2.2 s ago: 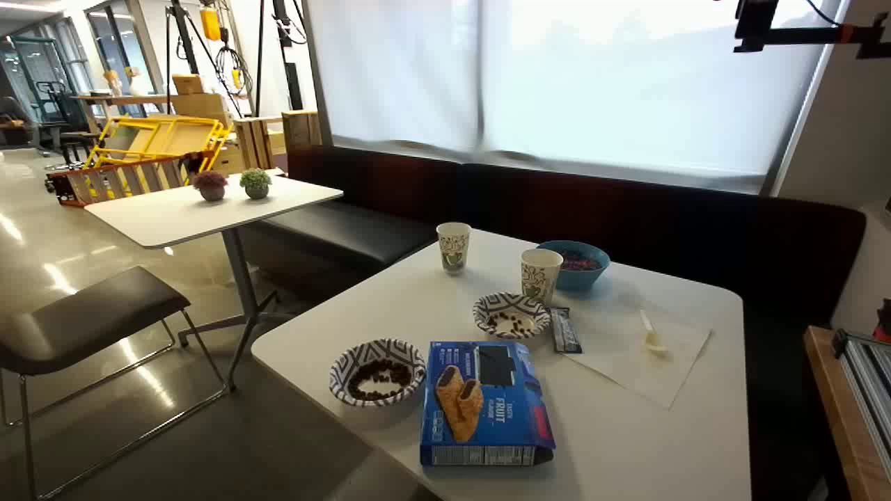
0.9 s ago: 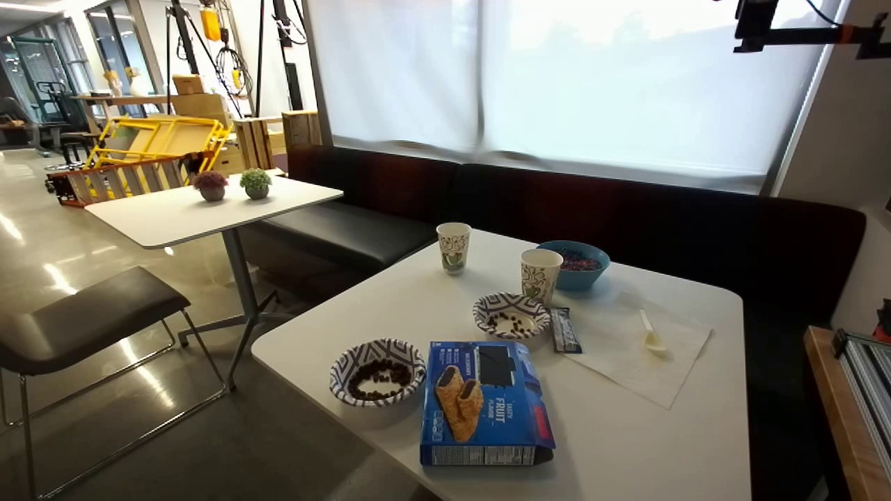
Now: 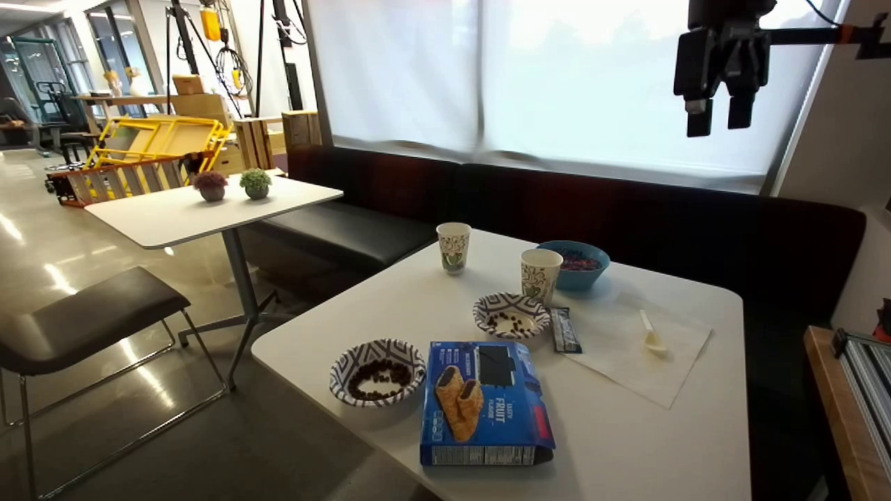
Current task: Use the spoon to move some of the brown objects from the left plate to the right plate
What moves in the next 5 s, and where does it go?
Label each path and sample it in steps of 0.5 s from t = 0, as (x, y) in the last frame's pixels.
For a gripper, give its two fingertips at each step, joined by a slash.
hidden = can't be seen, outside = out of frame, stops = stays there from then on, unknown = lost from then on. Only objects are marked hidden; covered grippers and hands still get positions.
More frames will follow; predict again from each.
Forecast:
white plastic spoon: (651, 335) (651, 335) (651, 335) (651, 335) (651, 335) (651, 335) (651, 335) (651, 335) (652, 330) (654, 321) (646, 311)
gripper: (736, 129)/(700, 137) (730, 199)/(681, 196) (723, 247)/(673, 244) (723, 261)/(674, 260) (720, 271)/(670, 270) (703, 291)/(653, 289) (683, 309)/(637, 305) (665, 328)/(643, 327) (655, 330)/(648, 329) (655, 325)/(648, 324) (646, 307)/(640, 307)

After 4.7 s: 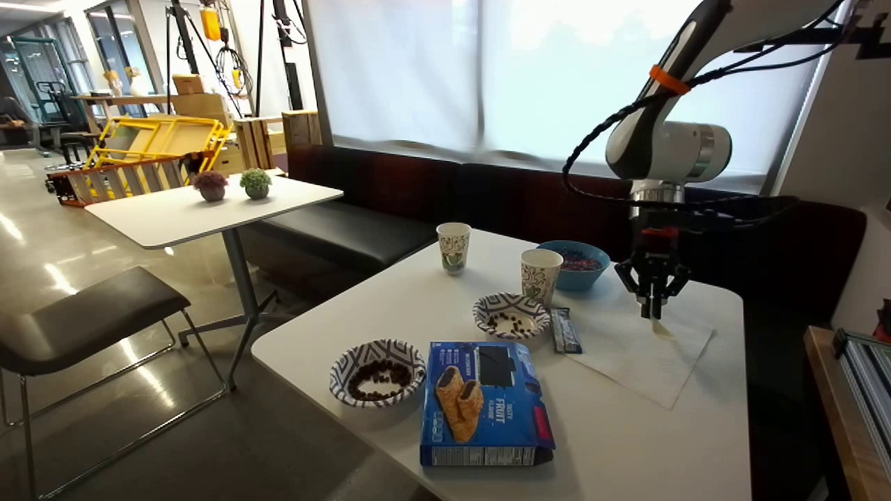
white plastic spoon: (654, 319) (641, 308) (612, 307) (584, 302) (550, 304) (458, 317) (380, 328) (337, 341) (327, 354) (329, 350) (336, 347)
gripper: (655, 319)/(648, 319) (640, 305)/(633, 305) (604, 303)/(598, 304) (582, 297)/(576, 299) (557, 299)/(552, 302) (455, 315)/(452, 319) (380, 324)/(379, 329) (334, 338)/(333, 342) (323, 348)/(322, 352) (325, 346)/(325, 349) (333, 344)/(333, 348)

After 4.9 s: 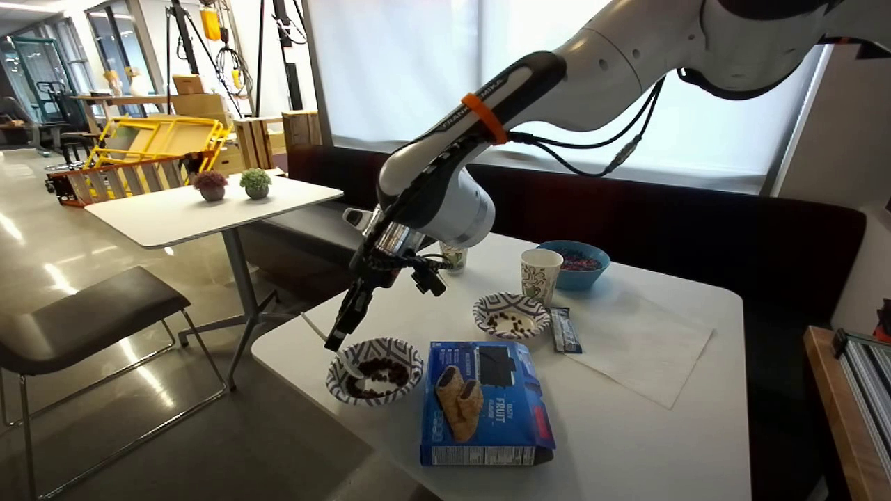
white plastic spoon: (336, 347) (341, 348) (341, 348) (347, 345) (355, 345) (363, 344) (372, 341) (383, 342) (391, 341) (399, 340) (405, 338)
patterned paper bowl: (374, 372) (377, 370) (377, 370) (377, 370) (380, 366) (381, 362) (384, 353) (393, 346) (399, 343) (403, 340) (406, 338)
small brown pieces: (387, 370) (388, 370) (388, 370) (390, 370) (394, 366) (398, 363) (402, 356) (413, 349) (419, 344) (425, 339) (430, 334)
gripper: (332, 344)/(332, 348) (338, 345)/(338, 348) (339, 345)/(338, 348) (344, 341)/(344, 345) (354, 342)/(354, 346) (362, 338)/(363, 342) (371, 337)/(373, 341) (383, 339)/(384, 343) (393, 343)/(396, 348) (399, 338)/(403, 342) (401, 332)/(404, 337)

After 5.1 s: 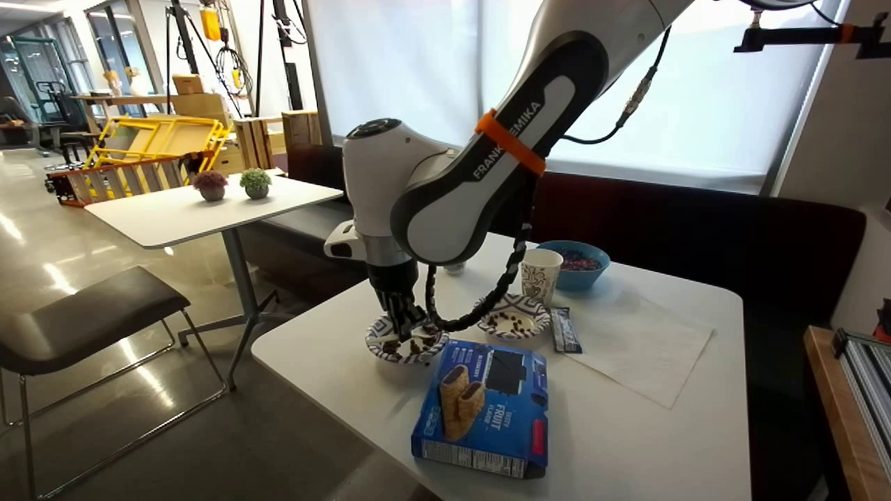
white plastic spoon: (405, 338) (406, 330) (417, 319) (431, 305) (449, 297) (461, 297) (462, 298) (460, 298) (459, 298) (461, 293) (467, 286)
small brown pieces: (430, 334) (431, 325) (442, 311) (456, 298) (474, 294) (486, 297) (487, 299) (484, 299) (480, 300) (481, 297) (486, 292)
gripper: (401, 332)/(404, 336) (400, 325)/(405, 329) (412, 319)/(416, 322) (426, 300)/(429, 304) (447, 291)/(450, 295) (458, 296)/(461, 300) (458, 295)/(460, 299) (457, 293)/(459, 297) (454, 295)/(456, 299) (456, 295)/(459, 299) (461, 284)/(463, 289)

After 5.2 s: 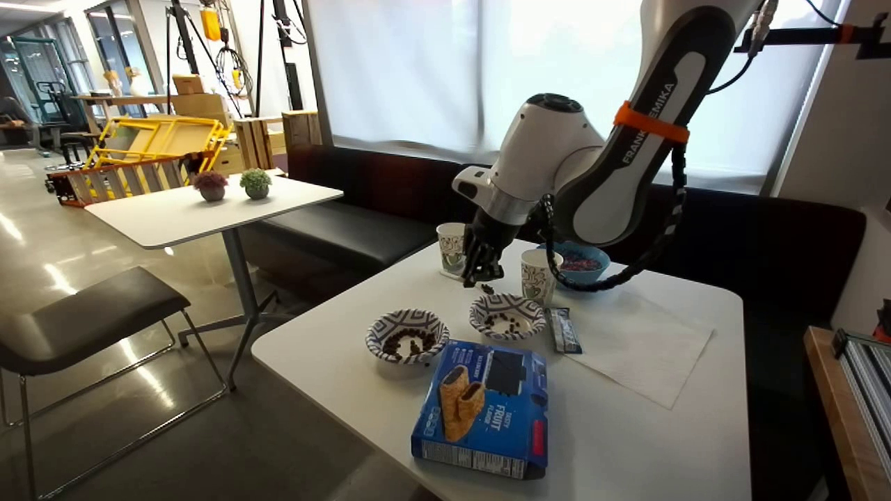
white plastic spoon: (469, 283) (473, 285) (475, 284) (479, 285) (493, 284) (527, 293) (557, 299) (575, 300) (584, 303) (598, 306) (624, 311)
small brown pieces: (487, 289) (493, 308) (494, 319) stops
gripper: (464, 280)/(467, 285) (469, 285)/(471, 291) (467, 274)/(469, 280) (470, 269)/(472, 275) (484, 280)/(486, 285) (523, 295)/(527, 300) (551, 292)/(555, 296) (571, 301)/(575, 305) (569, 300)/(573, 304) (590, 305)/(594, 308) (621, 308)/(627, 311)

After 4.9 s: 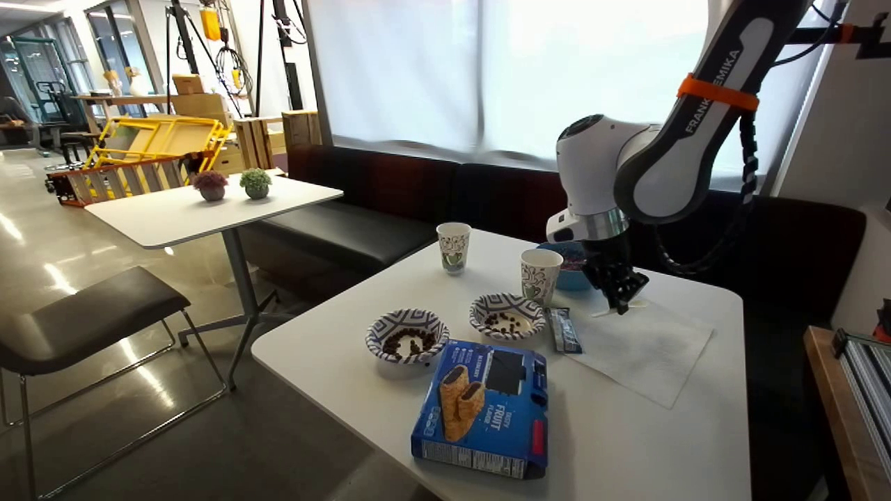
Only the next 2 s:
white plastic spoon: (621, 310) (631, 315) (634, 325) stops
gripper: (615, 308)/(620, 311) (628, 311)/(634, 313) (628, 322)/(634, 324) (619, 317)/(638, 327) (613, 295)/(646, 316)

